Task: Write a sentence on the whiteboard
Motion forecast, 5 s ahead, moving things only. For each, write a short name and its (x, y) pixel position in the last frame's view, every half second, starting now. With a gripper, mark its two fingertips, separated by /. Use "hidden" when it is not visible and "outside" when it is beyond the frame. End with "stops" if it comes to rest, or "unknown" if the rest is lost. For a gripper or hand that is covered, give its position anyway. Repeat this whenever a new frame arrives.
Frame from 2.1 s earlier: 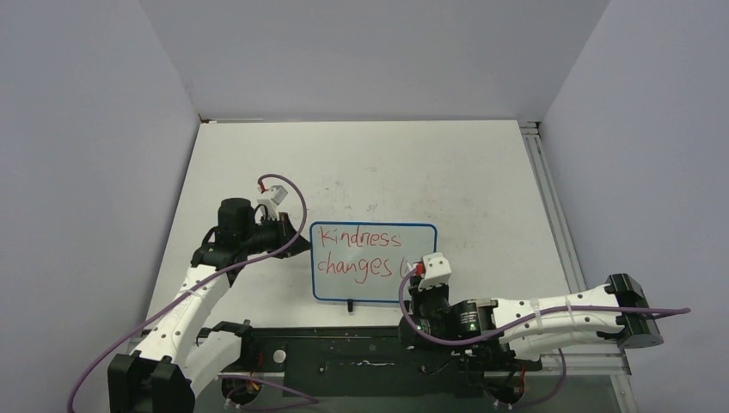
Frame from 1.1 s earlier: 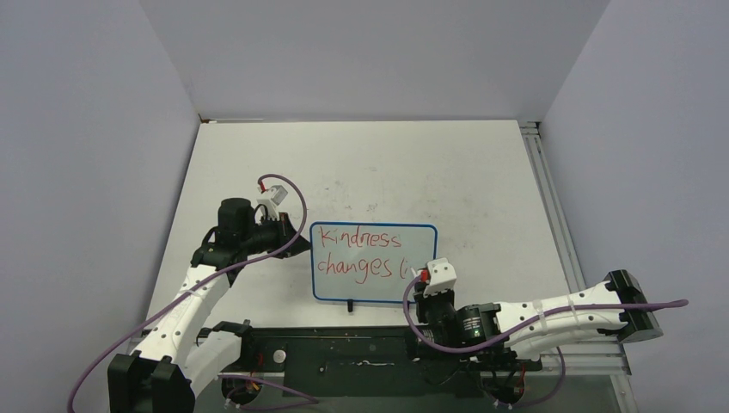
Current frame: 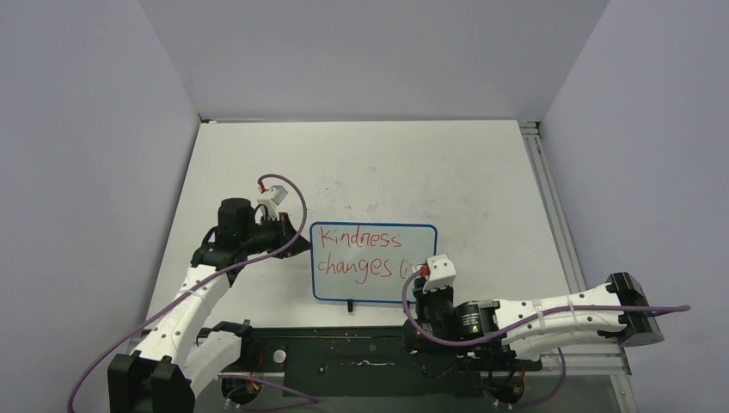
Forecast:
white marker pen: (423, 276) (424, 276) (424, 277) (427, 277) (427, 275) (428, 272) (431, 273) stops

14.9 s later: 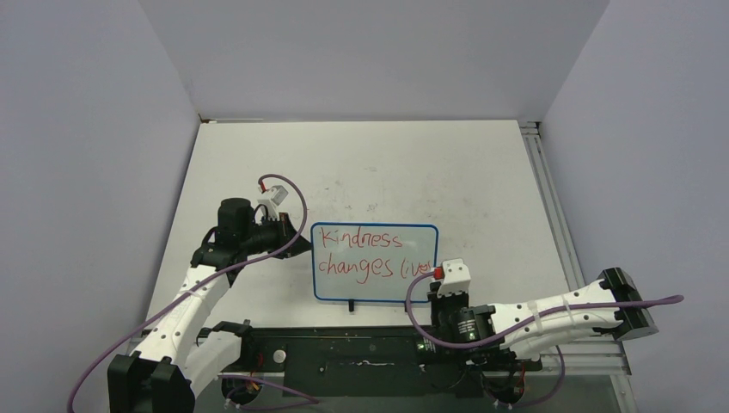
white marker pen: (440, 280) (441, 280) (439, 278) (436, 276) (434, 277) (433, 276) (434, 275) (436, 274) (435, 273) (418, 270) hidden
robot's left gripper: (311, 244)/(312, 244) (311, 244)/(312, 245) (311, 244)/(312, 245) (311, 244)/(312, 245) (311, 244)/(312, 245) (311, 244)/(312, 245) (311, 244)/(312, 245) (311, 244)/(312, 245) (311, 244)/(312, 245) (307, 243)/(316, 245) (293, 234)/(313, 239)
robot's right gripper: (435, 291)/(441, 290) (436, 291)/(442, 290) (436, 292)/(442, 291) (435, 290)/(441, 290) (433, 291)/(439, 290) (431, 291)/(436, 290) (432, 289)/(438, 288) (436, 287)/(442, 286) (435, 283)/(441, 282) (416, 276)/(421, 274) (402, 238)/(408, 237)

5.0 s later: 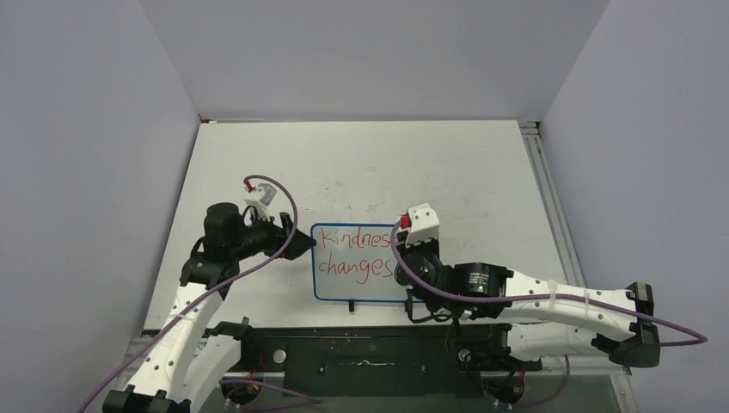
white marker pen: hidden hidden hidden (440, 178) (441, 179) (441, 179) (436, 177) (409, 177) (396, 202) (393, 239) (388, 249)
red marker cap: hidden hidden hidden (276, 240) (275, 239) (275, 238) (271, 227) (282, 192) (320, 209) (345, 255) (349, 263)
robot's left gripper: (295, 235)/(315, 240) (263, 224)/(287, 221) (254, 239)/(272, 234) (268, 240)/(281, 239) (269, 239)/(279, 239) (273, 239)/(276, 238) (268, 231)/(271, 231) (272, 193)/(276, 194) (315, 206)/(318, 209) (342, 255)/(344, 259) (352, 270)/(353, 274)
robot's right gripper: (402, 241)/(408, 239) (413, 186)/(419, 185) (430, 181)/(436, 180) (438, 179)/(443, 178) (438, 181)/(443, 180) (438, 182)/(443, 181) (435, 181)/(441, 179) (414, 180)/(418, 177) (400, 202)/(403, 199) (396, 240)/(398, 239) (393, 258)/(394, 256)

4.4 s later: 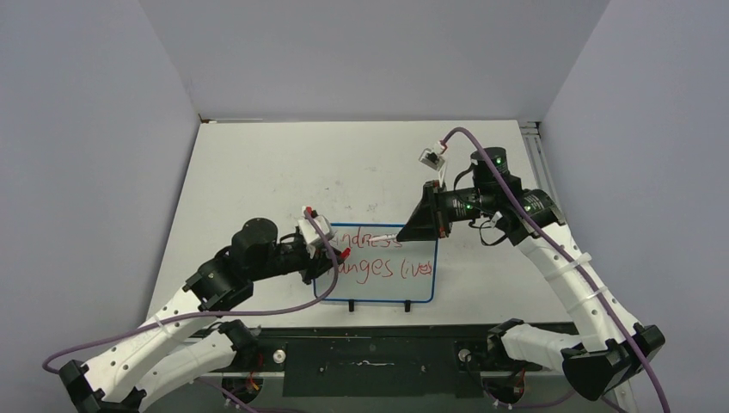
white marker pen: (393, 237) (389, 248) (385, 258) (382, 267) (379, 274) (376, 282) (373, 288) (371, 291) (369, 295) stops
red marker cap: (344, 254) (349, 262) (354, 270) (358, 276) (359, 283) (358, 290) (355, 296) (352, 298) stops
robot's left gripper: (342, 254)/(343, 258) (351, 270)/(353, 274) (355, 275)/(356, 279) (355, 276)/(356, 280) (356, 282)/(357, 286) (356, 286)/(356, 290) (351, 293)/(352, 297) (349, 295)/(349, 299) (346, 299)/(346, 303) (344, 300)/(345, 304) (344, 269)/(348, 285)
robot's right gripper: (397, 238)/(398, 236) (393, 257)/(394, 255) (391, 262)/(392, 261) (389, 265)/(391, 263) (384, 273)/(385, 271) (377, 282)/(379, 280) (372, 289)/(374, 287) (370, 293)/(371, 291) (366, 296)/(368, 295) (365, 299)/(367, 297) (370, 303)/(371, 301)

